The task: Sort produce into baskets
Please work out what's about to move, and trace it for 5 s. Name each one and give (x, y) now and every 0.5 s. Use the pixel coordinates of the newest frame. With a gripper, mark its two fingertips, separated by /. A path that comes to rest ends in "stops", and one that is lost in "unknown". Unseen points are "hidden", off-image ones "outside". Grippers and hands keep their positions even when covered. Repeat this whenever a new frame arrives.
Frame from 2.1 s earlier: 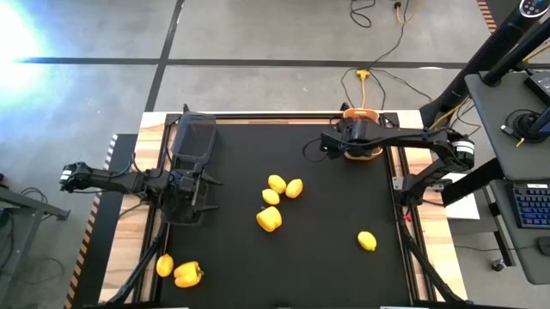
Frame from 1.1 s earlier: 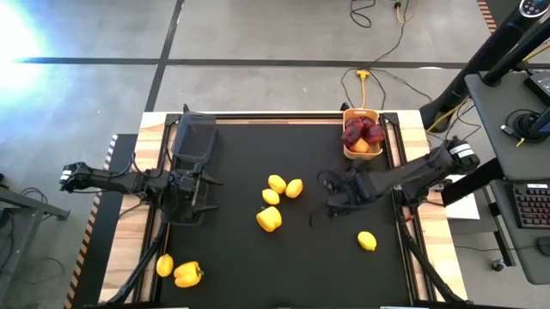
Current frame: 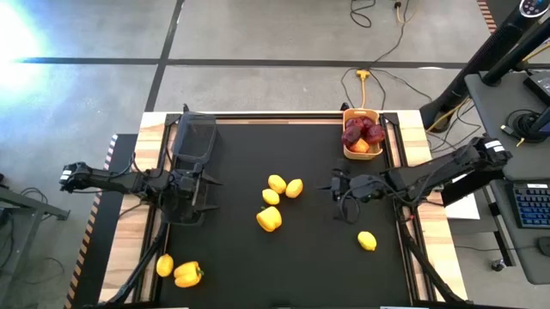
left gripper: (223, 184)/(219, 207) (223, 184)/(219, 207) (220, 177)/(216, 201) (216, 178)/(211, 204) (245, 183)/(243, 209) (265, 186)/(260, 212) (272, 193)/(267, 216) (275, 199)/(268, 221) (278, 206)/(269, 227) (280, 213)/(271, 232) (283, 217)/(274, 233)
right gripper: (316, 188)/(327, 197) (316, 187)/(325, 197) (324, 183)/(329, 190) (333, 176)/(334, 181) (334, 171)/(334, 176) stops

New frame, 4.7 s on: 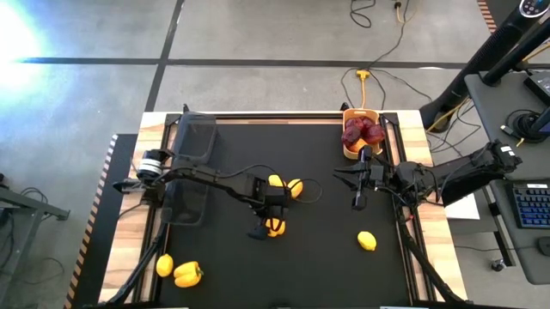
yellow bell pepper: (274, 224) (279, 224) (277, 222) (274, 220) (272, 218) (211, 203) (193, 193) (187, 185) (187, 184) (187, 188) (188, 190)
left gripper: (280, 215)/(272, 233) (284, 219)/(275, 233) (282, 217)/(273, 231) (280, 214)/(270, 229) (278, 212)/(268, 227) (215, 194)/(208, 213) (197, 184)/(191, 203) (189, 175)/(186, 193) (189, 174)/(186, 192) (190, 178)/(186, 196) (191, 180)/(187, 197)
right gripper: (333, 169)/(333, 174) (333, 169)/(333, 174) (333, 169)/(332, 174) (333, 169)/(332, 174) (333, 169)/(332, 174) (333, 169)/(332, 174) (336, 165)/(335, 170) (341, 160)/(339, 166) (337, 164)/(332, 177) (313, 167)/(308, 188) (302, 167)/(294, 190)

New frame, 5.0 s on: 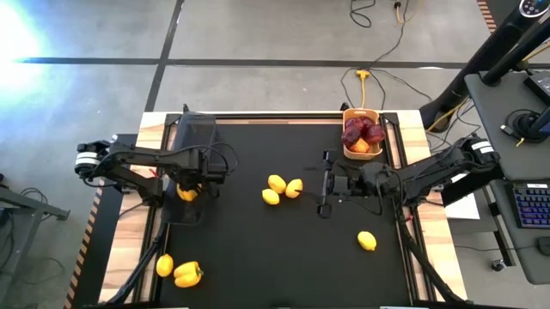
yellow bell pepper: (187, 274) (187, 274) (187, 274) (187, 274) (187, 274) (187, 274) (188, 274) (190, 273) (194, 267) (198, 242) (192, 206)
left gripper: (191, 180)/(187, 197) (191, 178)/(189, 199) (191, 177)/(189, 200) (193, 207)/(184, 227) (196, 236)/(179, 255) (198, 263)/(174, 279) (198, 264)/(177, 283) (199, 263)/(180, 283) (201, 259)/(186, 276) (205, 235)/(190, 251) (199, 198)/(185, 215)

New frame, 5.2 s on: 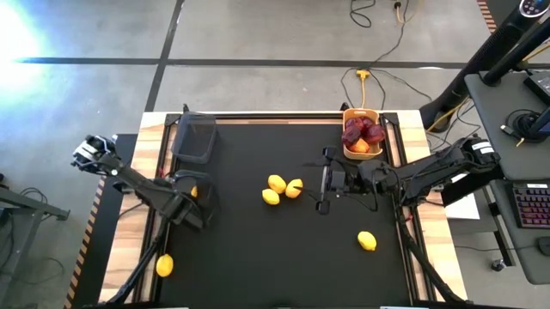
yellow bell pepper: (188, 195) (182, 195) (184, 197) (184, 198) hidden hidden hidden hidden (179, 207) stops
left gripper: (194, 187)/(180, 203) (189, 188)/(176, 203) (191, 190)/(178, 206) (191, 191)/(178, 207) (192, 192)/(177, 210) (193, 193)/(176, 212) (188, 214)/(169, 232) (182, 240)/(161, 257) (177, 257)/(155, 273) (174, 259)/(156, 272) (172, 260)/(158, 271)

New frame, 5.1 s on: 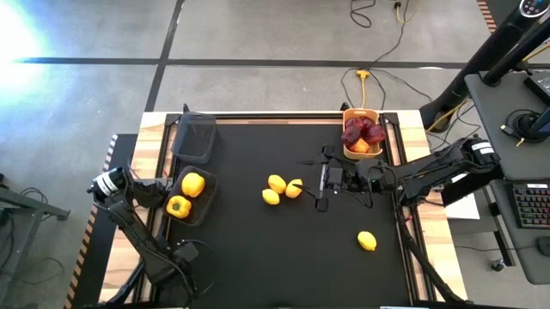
left gripper: (172, 260)/(159, 270) (173, 258)/(160, 269) (180, 252)/(167, 263) (182, 204)/(179, 214) (185, 157)/(191, 166) (191, 129)/(203, 137) (194, 126)/(210, 137) (202, 124)/(220, 137) (229, 150)/(238, 166) (256, 175)/(256, 195) (272, 193)/(266, 212)
right gripper: (296, 162)/(292, 184) (296, 161)/(291, 183) (296, 161)/(291, 183) (295, 162)/(291, 183) (295, 163)/(291, 184) (295, 164)/(290, 185) (295, 164)/(290, 185) (295, 165)/(291, 186) (295, 170)/(292, 192) (295, 175)/(294, 197) (295, 179)/(295, 201)

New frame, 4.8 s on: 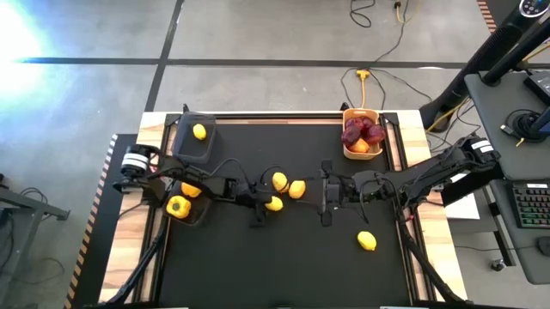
yellow lemon: (273, 203) (270, 206) hidden hidden hidden hidden (187, 145) hidden (189, 152) stops
left gripper: (272, 191)/(266, 212) (272, 198)/(266, 213) (251, 183)/(250, 196) (218, 153)/(223, 166) (194, 127)/(204, 138) (191, 118)/(206, 129) (215, 131)/(228, 148) (259, 156)/(265, 175) (278, 169)/(281, 187) (286, 179)/(288, 197) (293, 184)/(293, 201)

